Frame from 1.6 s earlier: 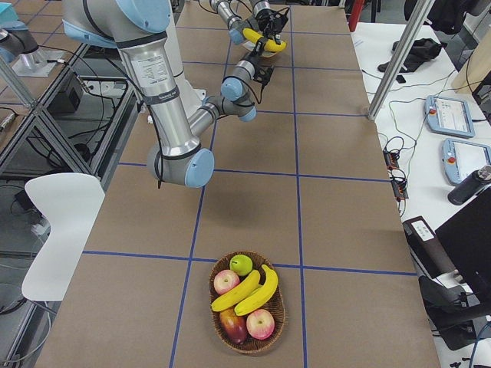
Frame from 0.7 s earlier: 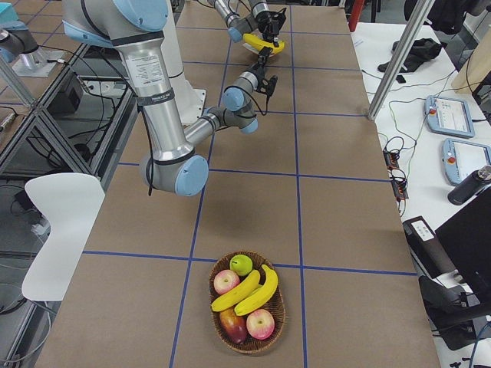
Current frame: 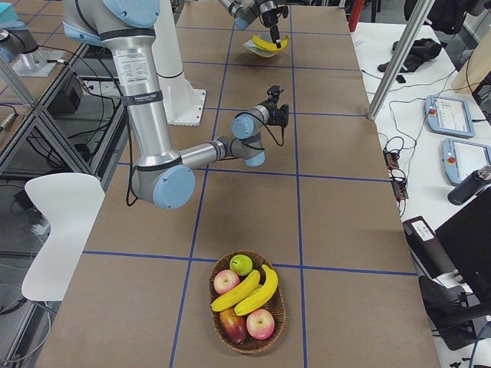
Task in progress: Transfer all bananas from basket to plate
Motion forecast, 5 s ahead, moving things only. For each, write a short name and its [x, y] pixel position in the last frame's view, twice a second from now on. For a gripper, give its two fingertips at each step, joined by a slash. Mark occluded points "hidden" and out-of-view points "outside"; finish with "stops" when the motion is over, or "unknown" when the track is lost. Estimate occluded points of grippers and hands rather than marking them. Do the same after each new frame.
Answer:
yellow banana: [273, 44] [275, 36] [277, 28] [276, 25] [271, 29] [266, 33] [263, 36] [263, 40] [265, 45] stops
robot's left gripper: [278, 52]/[278, 50] [283, 44]/[282, 45] [285, 33]/[284, 35] [285, 30]/[283, 34] [279, 36]/[279, 39] [274, 39]/[274, 41] [269, 42]/[269, 45] [269, 43]/[269, 46] [269, 40]/[268, 46] [267, 37]/[266, 42] [271, 27]/[271, 30]
robot's right gripper: [282, 91]/[282, 110] [292, 110]/[293, 130] [303, 130]/[306, 151] [306, 152]/[312, 174] [300, 160]/[306, 183] [300, 162]/[305, 185] [300, 163]/[305, 186] [299, 163]/[304, 186] [299, 164]/[304, 187] [298, 165]/[303, 188] [295, 183]/[300, 207]

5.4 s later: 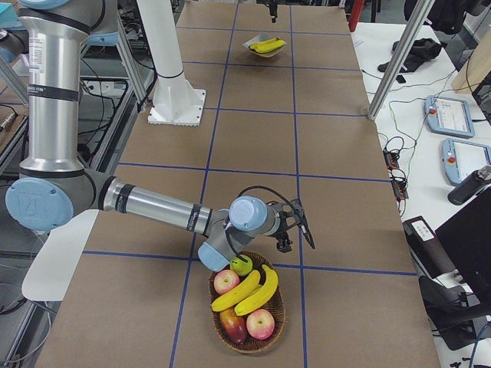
robot's right gripper: [282, 217]/[289, 242] [273, 244]/[285, 270] [277, 248]/[292, 272] [272, 252]/[288, 274] [268, 262]/[287, 283] [273, 270]/[294, 289] [267, 273]/[288, 291] [264, 273]/[285, 291] [261, 276]/[281, 292] [261, 279]/[279, 294] [264, 283]/[273, 291]

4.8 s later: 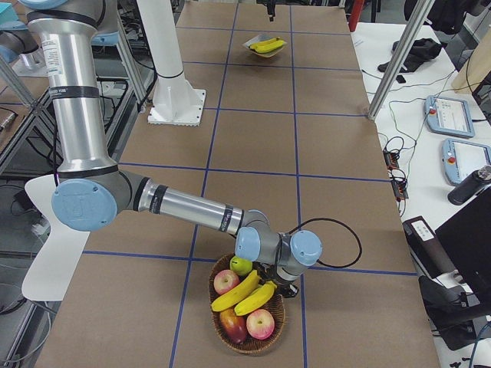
yellow banana: [258, 297] [267, 279] [277, 261] [283, 220] [287, 177] [287, 143] [285, 115] [275, 95] [261, 79] [256, 71] [254, 68]
robot's left gripper: [272, 20]/[270, 24] [272, 20]/[270, 24] [272, 20]/[270, 24] [276, 21]/[276, 24] [281, 28]/[283, 28] [282, 35]/[285, 34] [278, 43]/[282, 41] [269, 48]/[271, 44] [256, 54]/[255, 47] [249, 61]/[247, 53] [250, 63]/[248, 55]
robot's right gripper: [263, 282]/[275, 292] [271, 278]/[281, 287] [288, 254]/[298, 264] [299, 216]/[305, 228] [302, 168]/[305, 180] [302, 139]/[304, 149] [294, 110]/[294, 120] [279, 87]/[280, 97] [271, 76]/[272, 85] [269, 69]/[270, 79] [267, 63]/[268, 73]

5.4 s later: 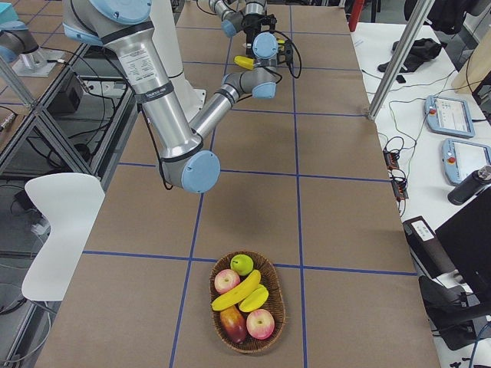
yellow banana: [252, 64] [250, 63] [248, 62] [248, 62] [247, 62] [247, 62] [246, 61] [248, 60] [249, 58] [253, 56] [260, 51]
robot's left gripper: [249, 65]/[248, 57] [248, 65]/[247, 57] [248, 67]/[247, 59] [248, 67]/[247, 60] [246, 69]/[245, 62] [245, 69]/[244, 64] [244, 70]/[243, 64] [243, 70]/[242, 66] [243, 68]/[243, 65] [251, 63]/[252, 61] [257, 52]/[260, 52]
robot's right gripper: [265, 61]/[266, 70] [261, 59]/[262, 69] [260, 58]/[261, 67] [259, 58]/[261, 67] [258, 58]/[260, 68] [258, 58]/[259, 68] [258, 58]/[259, 68] [258, 56]/[259, 69] [257, 54]/[260, 75] [265, 73]/[267, 95] [271, 91]/[271, 113]

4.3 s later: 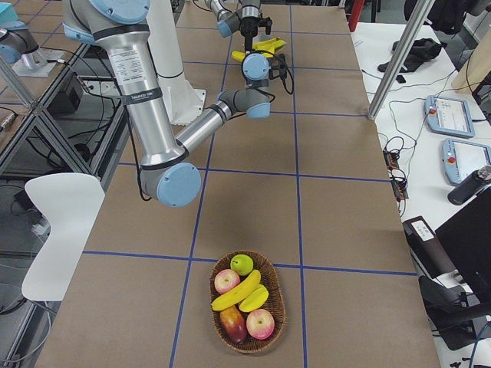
yellow banana: [250, 57] [257, 53] [263, 49] [270, 45] [270, 45] [270, 46] [268, 46] [267, 46] [265, 46] [264, 44] [263, 41]
robot's left gripper: [247, 67]/[247, 63] [254, 57]/[255, 56] [261, 48]/[264, 49] [263, 51]/[267, 53] [264, 52]/[267, 54] [264, 52]/[267, 55] [265, 53]/[268, 55] [265, 52]/[268, 54] [267, 44]/[273, 50] [269, 38]/[274, 43] [271, 35]/[274, 40]
robot's right gripper: [260, 63]/[263, 85] [269, 83]/[270, 105] [272, 96]/[272, 118] [276, 111]/[275, 133] [281, 132]/[281, 154] [282, 135]/[282, 157] [282, 135]/[282, 157] [282, 134]/[282, 157] [283, 135]/[283, 157] [286, 150]/[286, 173] [282, 198]/[284, 224]

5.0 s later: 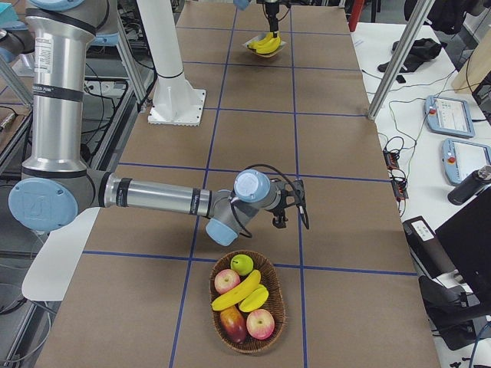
yellow banana: [237, 293] [237, 293] [237, 293] [237, 293] [237, 293] [237, 293] [237, 291] [237, 289] [239, 285] [246, 275] [254, 266]
robot's right gripper: [282, 196]/[285, 222] [267, 243]/[273, 270] [254, 261]/[265, 288] [244, 268]/[255, 293] [239, 274]/[251, 297] [239, 277]/[250, 301] [238, 279]/[247, 298] [239, 282]/[245, 294] [241, 279]/[246, 292] [246, 275]/[252, 288] [254, 266]/[260, 279]

